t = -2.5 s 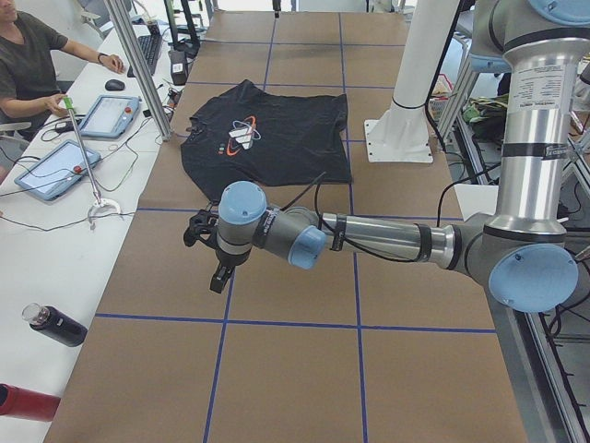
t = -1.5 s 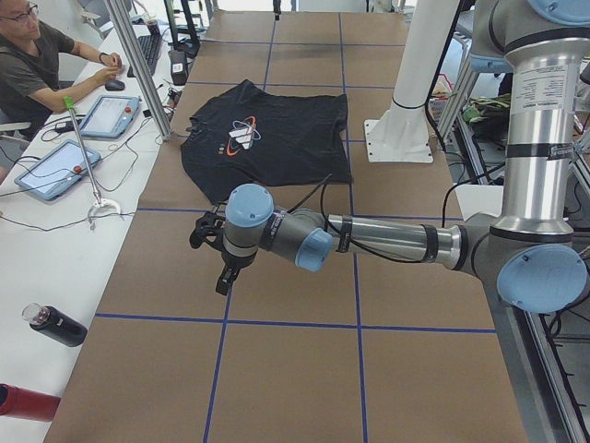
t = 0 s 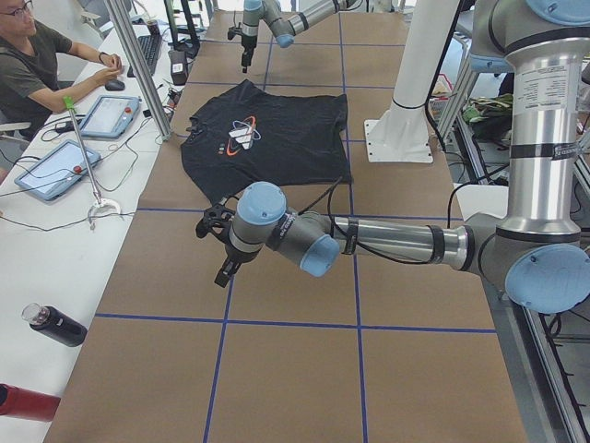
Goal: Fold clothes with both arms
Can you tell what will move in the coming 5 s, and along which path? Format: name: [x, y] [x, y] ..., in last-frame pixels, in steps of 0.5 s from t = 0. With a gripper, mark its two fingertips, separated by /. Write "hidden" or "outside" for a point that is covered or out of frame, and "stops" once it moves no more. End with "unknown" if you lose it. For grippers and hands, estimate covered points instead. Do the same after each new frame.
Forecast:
robot's left gripper: [224, 280]/[242, 253] [224, 280]/[242, 253] [224, 280]/[242, 253] [224, 279]/[243, 252] [224, 278]/[242, 251] [224, 277]/[242, 251] [224, 277]/[242, 250] [227, 266]/[245, 240] [229, 219]/[240, 193] [233, 193]/[238, 169] [225, 203]/[229, 181]
robot's right gripper: [246, 72]/[249, 65] [243, 82]/[248, 76] [243, 83]/[246, 78] [244, 81]/[245, 80] [243, 81]/[243, 81] [238, 92]/[238, 92] [234, 100]/[234, 100] [234, 107]/[234, 107] [236, 108]/[242, 104] [254, 98]/[262, 94] [255, 89]/[262, 86]

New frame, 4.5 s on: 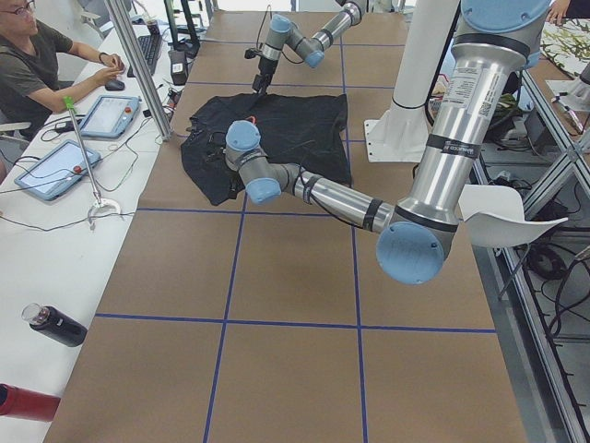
robot's left gripper: [233, 193]/[238, 169] [225, 203]/[228, 181] [213, 204]/[217, 183] [216, 204]/[218, 189] [215, 205]/[217, 192] [214, 205]/[216, 194] [215, 205]/[217, 196] [215, 205]/[217, 197] [216, 203]/[216, 200] [214, 184]/[214, 184] [219, 156]/[219, 156]
robot's right gripper: [254, 98]/[262, 94] [255, 89]/[262, 86] [257, 74]/[265, 72] [262, 71]/[269, 69] stops

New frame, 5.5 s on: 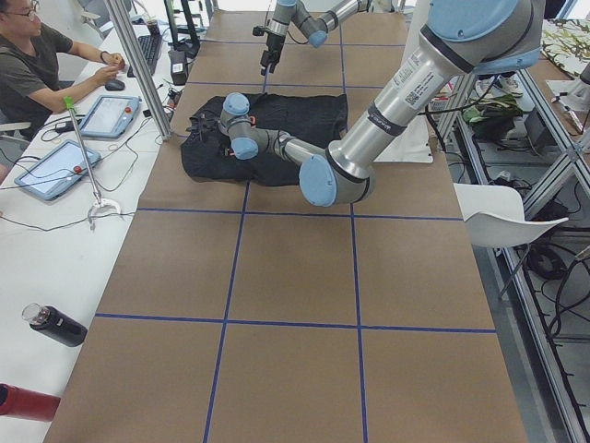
robot's left gripper: [222, 152]/[221, 151] [223, 153]/[222, 141] [236, 148]/[234, 131] [245, 147]/[243, 129] [244, 147]/[242, 129] [244, 149]/[242, 131] [244, 152]/[242, 134] stops
robot's right gripper: [263, 75]/[271, 72] [265, 77]/[273, 75] [278, 82]/[289, 81] [306, 82]/[317, 80] [329, 91]/[338, 87] [339, 97]/[346, 93] [342, 98]/[347, 96] [343, 97]/[347, 95] stops

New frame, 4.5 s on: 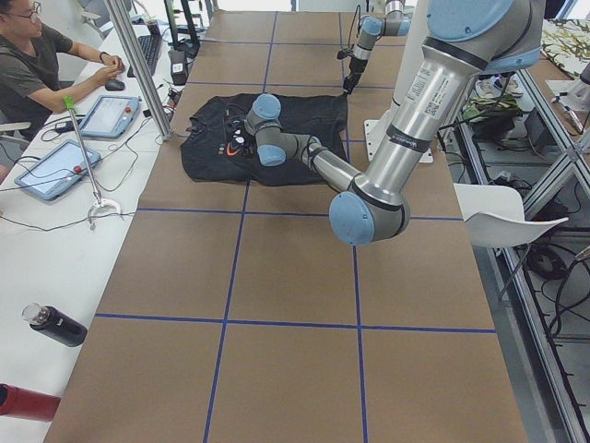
robot's left gripper: [244, 154]/[242, 136] [244, 155]/[242, 137] [244, 155]/[242, 137] [265, 157]/[261, 139] [309, 179]/[301, 159] [336, 185]/[327, 169] [349, 183]/[340, 170] [352, 184]/[345, 172] [351, 183]/[346, 174] [349, 180]/[347, 177] [353, 169]/[353, 169]

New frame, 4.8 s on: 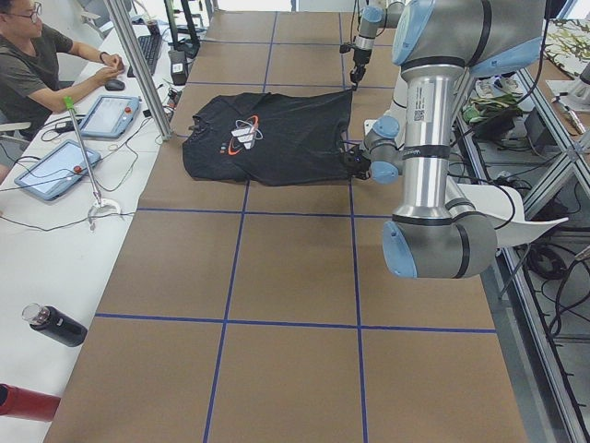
black printed T-shirt: [268, 138] [272, 138] [274, 138] [273, 139] [271, 139] [264, 140] [257, 141] [250, 141] stops
robot's left gripper: [350, 175]/[350, 175] [359, 160]/[359, 160] [364, 152]/[363, 152] [366, 146]/[366, 146] [340, 138]/[340, 138] [299, 148]/[299, 148] [270, 154]/[270, 153] [244, 158]/[244, 158] [235, 160]/[235, 160] [229, 168]/[228, 168] [225, 174]/[225, 174]
robot's right gripper: [354, 90]/[354, 90] [352, 85]/[352, 85] [353, 78]/[353, 78] [348, 73]/[348, 73] [332, 70]/[332, 70] [307, 66]/[307, 66] [284, 66]/[284, 66] [260, 66]/[260, 66] [249, 67]/[249, 67] [242, 76]/[242, 76] [236, 83]/[236, 83]

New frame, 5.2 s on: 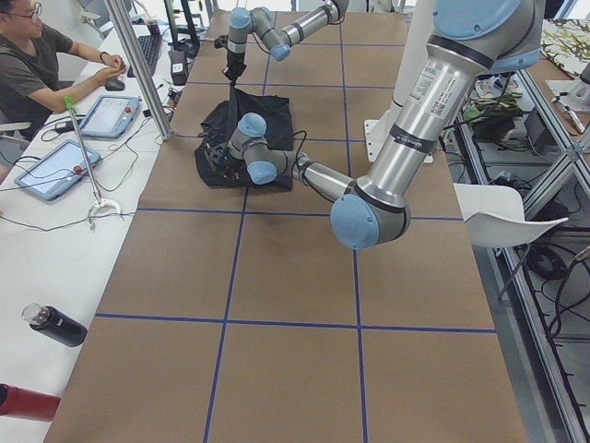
black printed T-shirt: [246, 143] [246, 143] [245, 144] [244, 144] [244, 144] [244, 144] [244, 144] [245, 143] [247, 142] [261, 137] [283, 130]
robot's left gripper: [223, 176]/[223, 176] [222, 180]/[222, 180] [221, 183]/[219, 179] [218, 178]/[214, 171] [218, 176]/[214, 169] [218, 175]/[214, 168] stops
robot's right gripper: [233, 85]/[233, 85] [231, 89]/[231, 89] [228, 90]/[230, 90] [230, 90]/[239, 87] [260, 90]/[268, 87] [272, 97]/[280, 93] [277, 101]/[284, 97] [282, 101]/[284, 99] [285, 97]/[286, 97] [296, 85]/[296, 85] [328, 84]/[329, 84]

